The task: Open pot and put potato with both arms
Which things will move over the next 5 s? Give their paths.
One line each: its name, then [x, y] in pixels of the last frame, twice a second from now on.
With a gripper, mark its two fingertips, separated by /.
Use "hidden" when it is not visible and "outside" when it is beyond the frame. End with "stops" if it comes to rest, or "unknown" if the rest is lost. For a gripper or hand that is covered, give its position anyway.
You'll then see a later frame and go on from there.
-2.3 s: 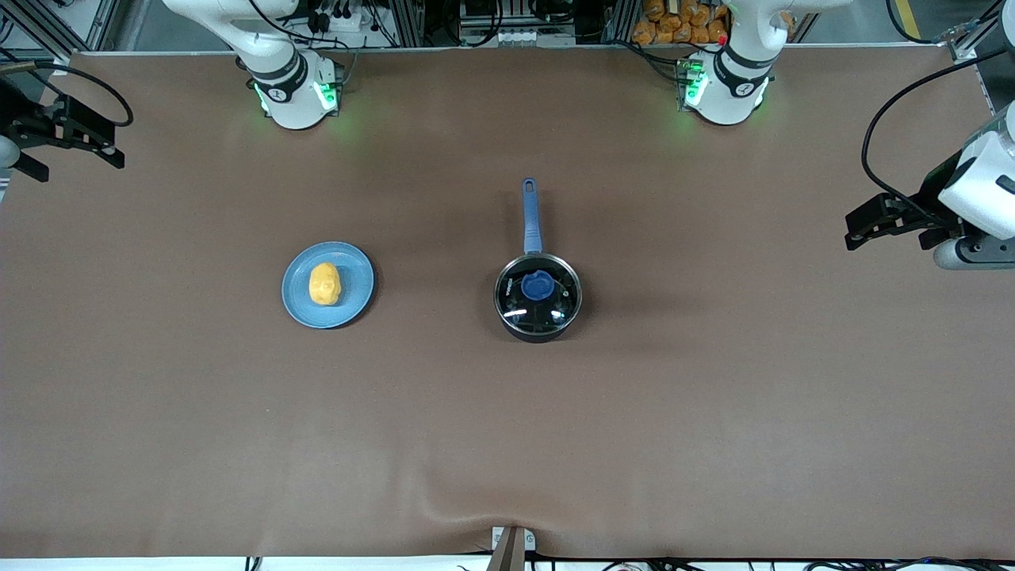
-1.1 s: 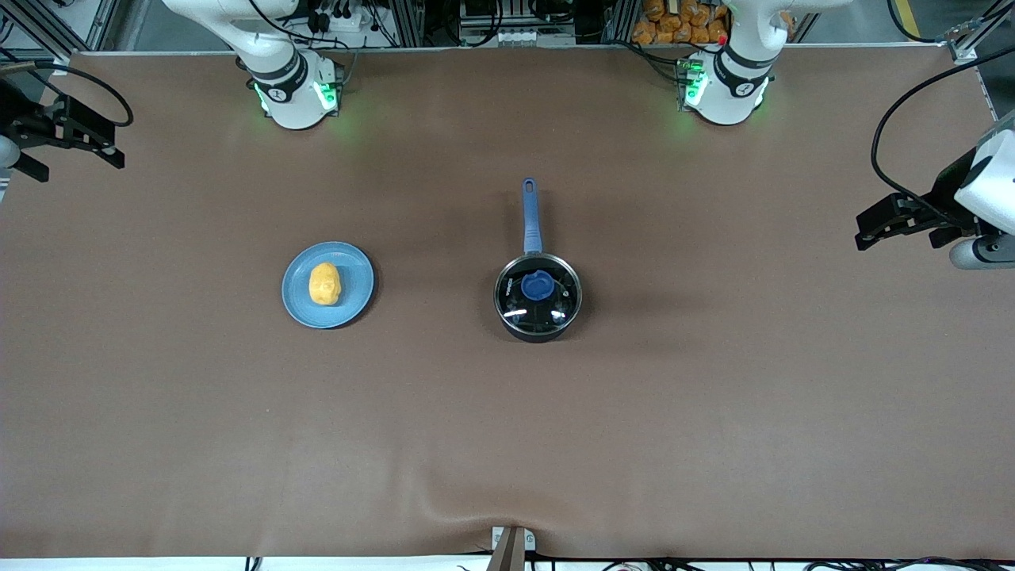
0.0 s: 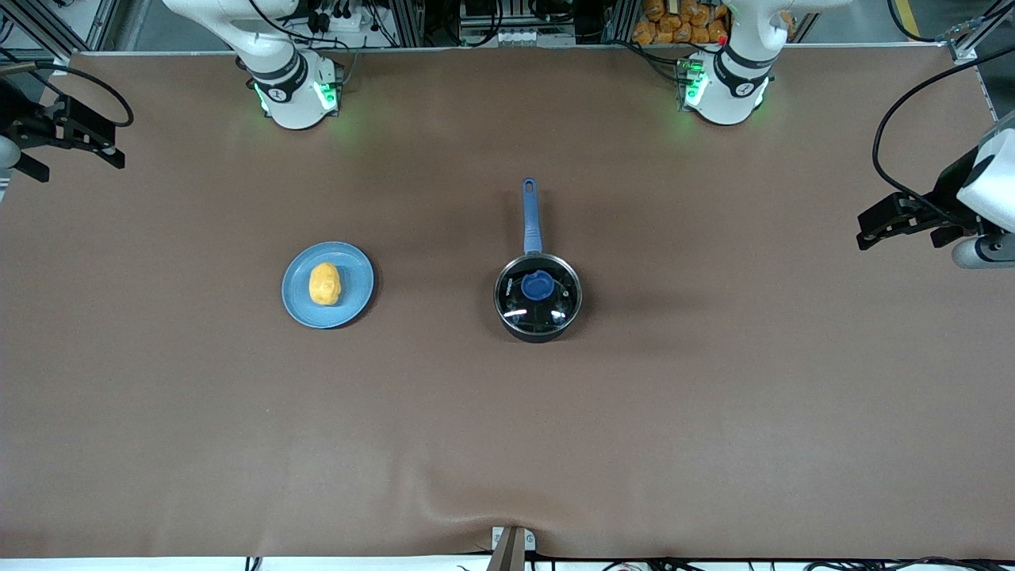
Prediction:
robot's left gripper: [863, 244]/[931, 241] [863, 244]/[931, 241] [863, 244]/[931, 241] [863, 244]/[931, 241] [863, 244]/[931, 241] [750, 246]/[810, 241] [571, 270]/[621, 257] [517, 278]/[562, 265] [514, 283]/[557, 269] [517, 285]/[559, 271] [524, 287]/[553, 277]

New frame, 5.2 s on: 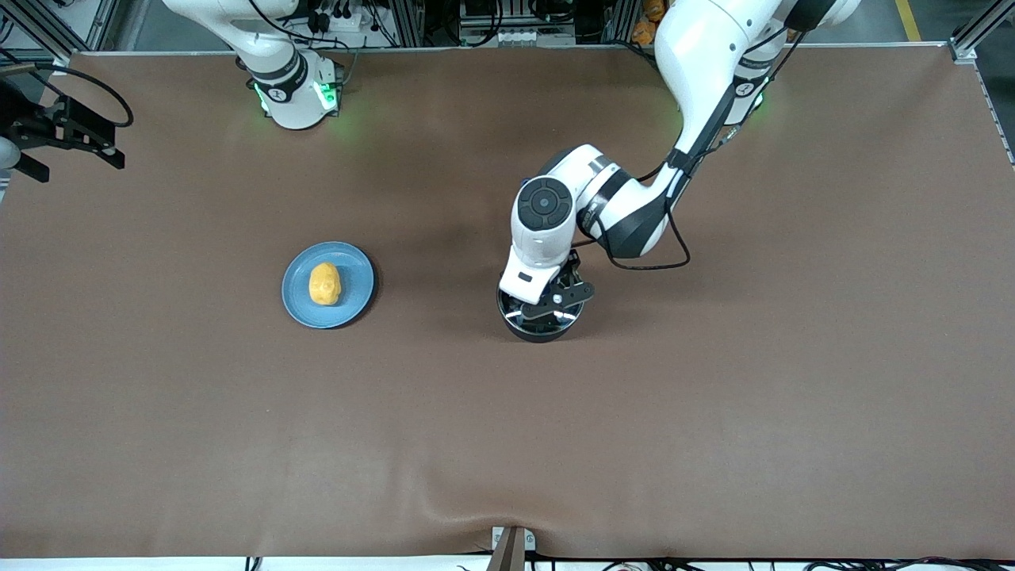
glass lid with blue knob: [538, 295] [586, 300] [635, 306] [725, 295] [729, 303] [722, 312] stops
yellow potato: [325, 284] [325, 284] [325, 284] [325, 284] [325, 284] [325, 284] [325, 284] [325, 284] [325, 284] [326, 285] [366, 288]
robot's left gripper: [524, 287]/[553, 277] [538, 287]/[569, 276] [616, 296]/[649, 283] [727, 283]/[762, 275] [721, 293]/[751, 288] [713, 308]/[742, 304] [710, 310]/[750, 305] [746, 298]/[795, 291] [791, 239]/[850, 232] [804, 233]/[865, 228] [816, 235]/[877, 230]
robot's right gripper: [50, 175]/[120, 162] [50, 175]/[120, 163] [64, 190]/[131, 178] [100, 228]/[162, 214] [164, 287]/[217, 273] [242, 299]/[291, 293] [279, 293]/[322, 290] [289, 286]/[329, 284] [301, 284]/[339, 283] [314, 285]/[340, 285] [328, 292]/[355, 292]

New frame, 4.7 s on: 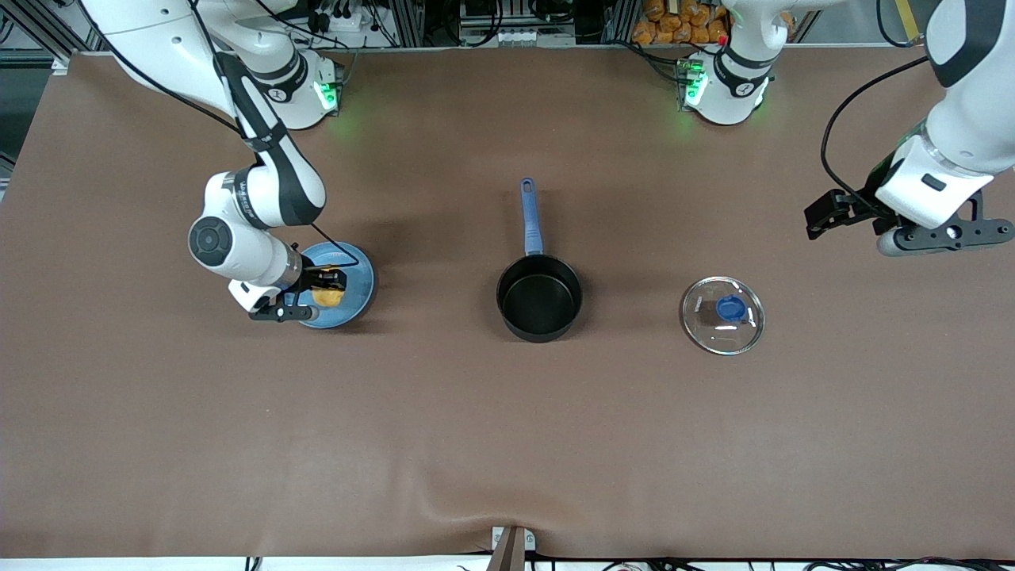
yellow potato: [327, 285] [393, 290] [497, 286] [539, 289] [542, 292] [542, 294] [544, 295] [549, 295] stops
robot's left gripper: [812, 234]/[873, 229] [819, 235]/[879, 230] [836, 219]/[899, 214] [831, 223]/[894, 218] [817, 220]/[880, 218] [807, 218]/[870, 218] [807, 218]/[871, 218] [815, 219]/[879, 218] [818, 219]/[881, 218] [826, 220]/[889, 218] [834, 221]/[896, 219]
robot's right gripper: [315, 287]/[340, 286] [372, 291]/[402, 292] [497, 290]/[528, 290] [527, 285]/[556, 283] [523, 291]/[551, 290] [524, 295]/[551, 294] [523, 297]/[555, 296] [523, 295]/[566, 294] [493, 287]/[543, 288] [349, 305]/[406, 310] [214, 287]/[276, 298]

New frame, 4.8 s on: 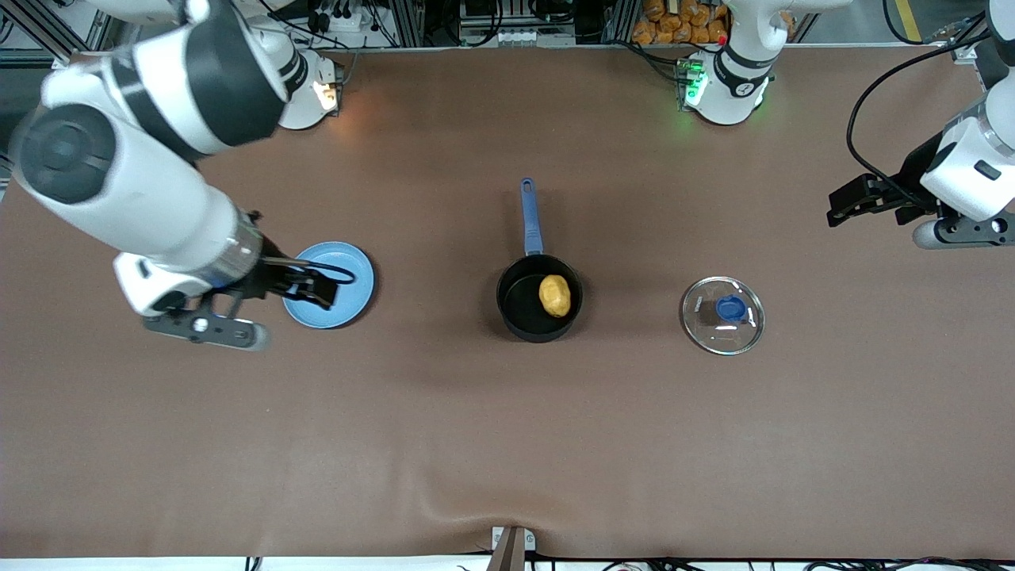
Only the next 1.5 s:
robot's right gripper: [267, 292]/[327, 303] [150, 270]/[210, 283] [82, 221]/[149, 230] [81, 196]/[147, 204]

